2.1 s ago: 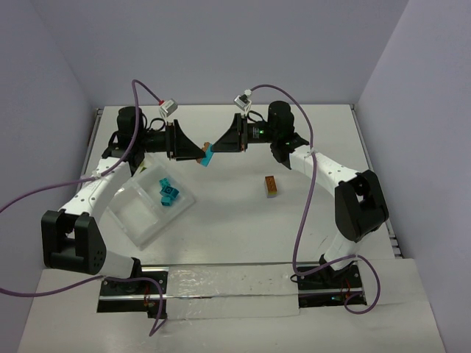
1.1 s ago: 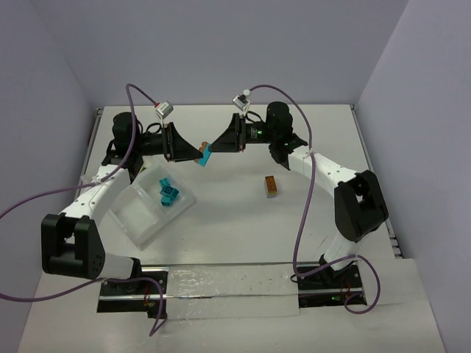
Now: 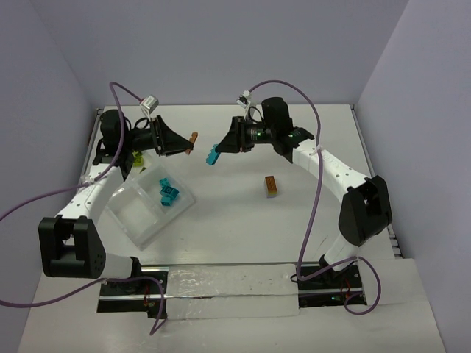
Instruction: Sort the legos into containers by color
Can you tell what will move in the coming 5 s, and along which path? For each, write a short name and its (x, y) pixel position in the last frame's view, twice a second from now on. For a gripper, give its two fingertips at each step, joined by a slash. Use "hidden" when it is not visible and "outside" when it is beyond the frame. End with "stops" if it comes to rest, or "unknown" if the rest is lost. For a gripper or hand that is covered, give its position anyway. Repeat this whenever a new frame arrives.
small orange lego plate: (191, 143) (120, 149) (106, 176) (109, 185) (110, 189) stops
long teal lego brick: (213, 154) (220, 155) (222, 159) (216, 164) (188, 180) (170, 183) (164, 185) (154, 189) stops
robot's left gripper: (192, 146)/(193, 144) (117, 157)/(121, 150) (103, 179)/(108, 173) (99, 189)/(110, 175) (111, 166)/(123, 154) (110, 165)/(123, 152) (106, 165)/(120, 151) (104, 167)/(118, 151) (110, 166)/(125, 151) (135, 163)/(153, 153) (161, 157)/(179, 149)
robot's right gripper: (216, 149)/(221, 148) (223, 150)/(229, 149) (225, 154)/(231, 153) (223, 156)/(228, 155) (186, 178)/(192, 175) (170, 177)/(177, 175) (161, 179)/(169, 177) (150, 178)/(169, 173) (225, 152)/(247, 152) (264, 171)/(288, 173) (263, 182)/(280, 183)

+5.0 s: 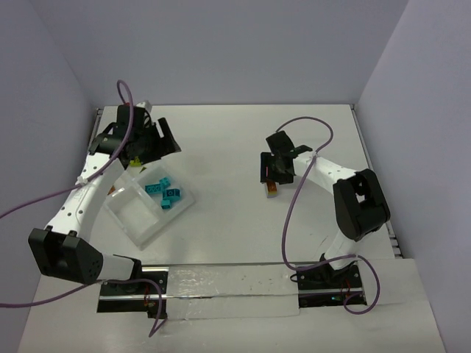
lime and orange lego stack: (271, 185) (269, 182) (266, 178) (245, 159) (232, 154) (230, 154) (231, 157) (229, 160) (228, 164) stops
small purple lego brick: hidden hidden (262, 175) (238, 156) (222, 151) (219, 151) (220, 154) (218, 158) (217, 162) stops
small purple lego brick: (271, 193) (267, 189) (263, 184) (239, 166) (225, 162) (222, 163) (223, 165) (222, 169) (222, 173) stops
robot's left gripper: (161, 157)/(179, 149) (183, 150)/(201, 142) (191, 157)/(210, 147) (186, 157)/(206, 149) (195, 157)/(207, 152) (199, 161)/(208, 158) (191, 153)/(197, 148) (193, 156)/(197, 148) (192, 154)/(197, 149) (191, 157)/(198, 153) (191, 159)/(198, 156)
robot's right gripper: (263, 182)/(280, 183) (264, 185)/(277, 185) (266, 185)/(275, 186) (239, 158)/(246, 159) (225, 152)/(229, 153) (225, 154)/(227, 154) (225, 157)/(228, 157) (223, 159)/(226, 160) (223, 165)/(225, 165) stops

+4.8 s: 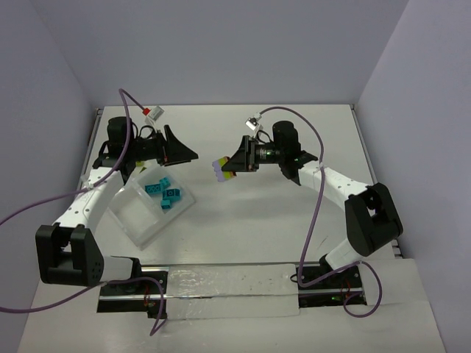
lime and orange lego stack: (227, 168) (224, 163) (224, 162) (222, 164) (219, 164) (218, 162) (217, 165) (226, 162) (236, 162) (238, 159) (242, 158)
small purple lego brick: (216, 165) (214, 161) (213, 159) (212, 162) (209, 162) (208, 160) (205, 165) (192, 161) (173, 159) (123, 176) (120, 197)
small purple lego brick: (221, 176) (218, 173) (217, 171) (216, 174) (213, 174) (211, 172) (212, 175) (223, 172) (232, 171) (235, 168) (239, 166)
robot's left gripper: (191, 158)/(197, 155) (196, 162)/(202, 161) (198, 157)/(204, 156) (199, 162)/(205, 160) (205, 159)/(208, 157) (207, 159)/(207, 158) (203, 165)/(204, 164) (188, 161)/(191, 160) (169, 159)/(173, 156) (115, 179)/(120, 173) (114, 200)/(119, 194)
robot's right gripper: (221, 168)/(225, 169) (219, 163)/(221, 164) (219, 162)/(221, 164) (219, 165)/(221, 167) (213, 165)/(215, 165) (213, 162)/(214, 163) (212, 165)/(214, 166) (221, 159)/(226, 160) (231, 162)/(238, 163) (233, 160)/(240, 161) (237, 159)/(244, 160)

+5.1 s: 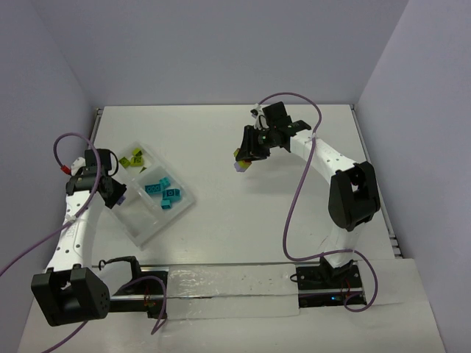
lime and orange lego stack: (243, 157) (244, 152) (244, 140) (243, 142) (229, 138) (218, 130) (215, 131) (213, 131) (213, 131) (214, 132) (226, 135)
small purple lego brick: (120, 199) (121, 201) (125, 205) (136, 219) stops
small purple lego brick: (240, 166) (241, 160) (241, 149) (240, 151) (226, 148) (214, 140) (211, 141) (210, 142) (210, 143) (205, 149) (164, 182)
robot's left gripper: (115, 201)/(120, 195) (117, 203)/(122, 197) (120, 205)/(125, 200) (115, 211)/(132, 191) (166, 157)/(177, 145) (198, 145)/(204, 135) (203, 146)/(206, 137) (205, 140)/(205, 134) (209, 142)/(209, 135) (208, 146)/(208, 143) (162, 172)/(165, 166)
robot's right gripper: (237, 159)/(244, 160) (237, 152)/(245, 153) (238, 141)/(245, 142) (239, 144)/(246, 145) (222, 140)/(227, 142) (214, 128)/(215, 133) (208, 128)/(209, 133) (207, 130)/(208, 136) (207, 129)/(208, 134) (210, 129)/(210, 135) (225, 133)/(229, 138)

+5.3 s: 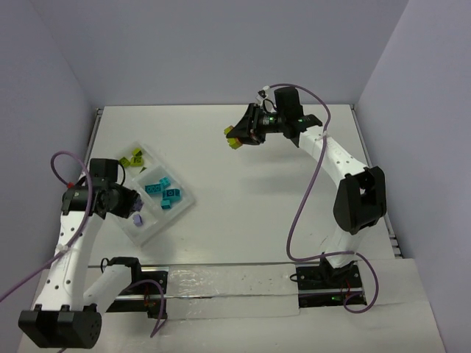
lime and orange lego stack: (234, 138) (234, 138) (235, 138) (235, 139) (236, 139) (232, 143) (218, 145) (215, 141) (216, 139) (214, 140) (211, 145)
small purple lego brick: (137, 204) (135, 207) (133, 209) (130, 212) (127, 216) stops
robot's left gripper: (135, 208)/(138, 200) (131, 213)/(135, 206) (128, 212)/(133, 206) (125, 208)/(130, 202) (118, 211)/(134, 193) (139, 152)/(154, 137) (197, 139)/(206, 130) (206, 133)/(208, 129) (207, 136)/(208, 133) (207, 137)/(207, 135) (202, 142)/(202, 140)
robot's right gripper: (227, 136)/(232, 141) (228, 136)/(232, 140) (228, 137)/(233, 141) (228, 137)/(233, 141) (229, 138)/(234, 142) (225, 142)/(230, 146) (212, 144)/(214, 148) (210, 138)/(210, 142) (210, 137)/(210, 142) (208, 139)/(208, 143) (207, 142)/(207, 146)

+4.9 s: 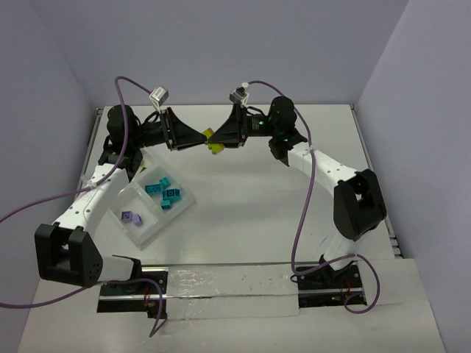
robot's left gripper: (205, 139)/(205, 136) (186, 137)/(186, 136) (182, 134)/(184, 129) (205, 144)/(209, 136) (211, 137)/(212, 132) (211, 136)/(212, 134) (212, 138)/(212, 136) (205, 137)/(205, 134) (204, 137)/(205, 134) (203, 138)/(205, 131) (206, 139)/(207, 134)
robot's right gripper: (209, 139)/(209, 143) (212, 140)/(212, 144) (214, 141)/(216, 145) (214, 142)/(216, 146) (214, 141)/(215, 145) (214, 141)/(215, 145) (214, 142)/(217, 149) (218, 144)/(220, 148) stops

